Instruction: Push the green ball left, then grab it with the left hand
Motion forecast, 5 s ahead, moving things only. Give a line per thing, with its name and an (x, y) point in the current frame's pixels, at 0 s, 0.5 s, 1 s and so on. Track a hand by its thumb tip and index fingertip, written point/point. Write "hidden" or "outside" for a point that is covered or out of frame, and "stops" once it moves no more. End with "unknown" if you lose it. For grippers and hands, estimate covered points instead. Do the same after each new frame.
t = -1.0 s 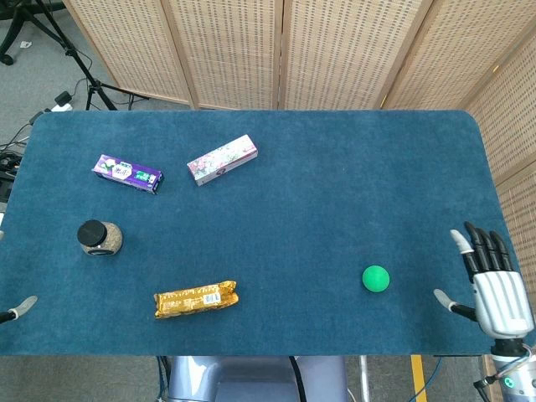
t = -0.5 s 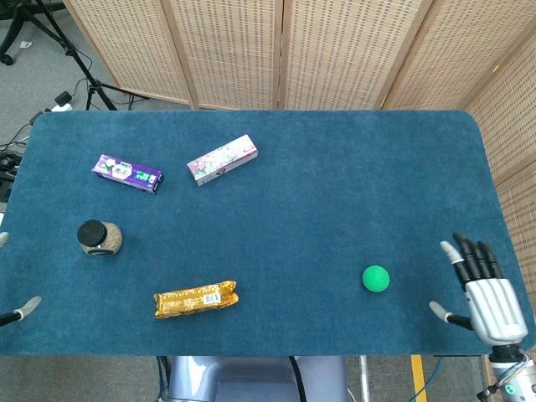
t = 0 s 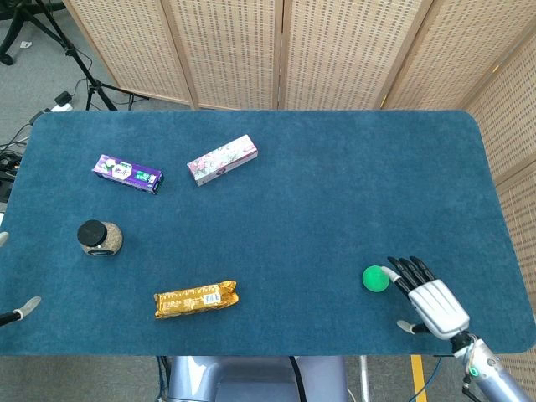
green ball: (376, 279) (376, 279) (368, 278) (310, 269) (261, 260) (244, 253) (227, 251) (216, 252) (215, 253) (215, 253) (209, 253)
left hand: (39, 298)/(7, 234) (41, 297)/(8, 233) (39, 296)/(5, 231) (35, 296)/(0, 233) (38, 291)/(7, 226) (42, 290)/(13, 224) (81, 286)/(67, 221) (156, 280)/(170, 219) (189, 275)/(210, 219) (206, 270)/(226, 223) (208, 268)/(220, 239)
right hand: (399, 322)/(383, 268) (379, 300)/(364, 255) (364, 293)/(358, 262) (309, 285)/(298, 253) (261, 275)/(249, 242) (267, 267)/(243, 217) (336, 248)/(320, 192) (430, 260)/(447, 199) (452, 260)/(481, 197) (458, 256)/(490, 194) (462, 254)/(497, 192)

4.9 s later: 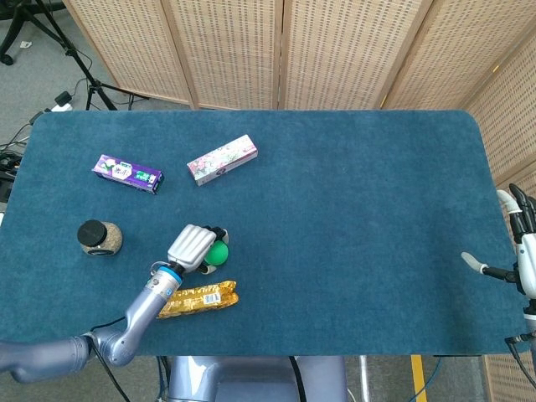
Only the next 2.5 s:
green ball: (215, 253) (183, 252) (131, 259) (98, 270) (97, 276) (100, 277)
left hand: (214, 268)/(227, 239) (182, 267)/(195, 238) (131, 274)/(141, 245) (98, 285)/(108, 257) (97, 291)/(109, 264) (100, 293)/(112, 265)
right hand: (462, 254)/(498, 192) (459, 256)/(492, 194) (455, 259)/(485, 196) stops

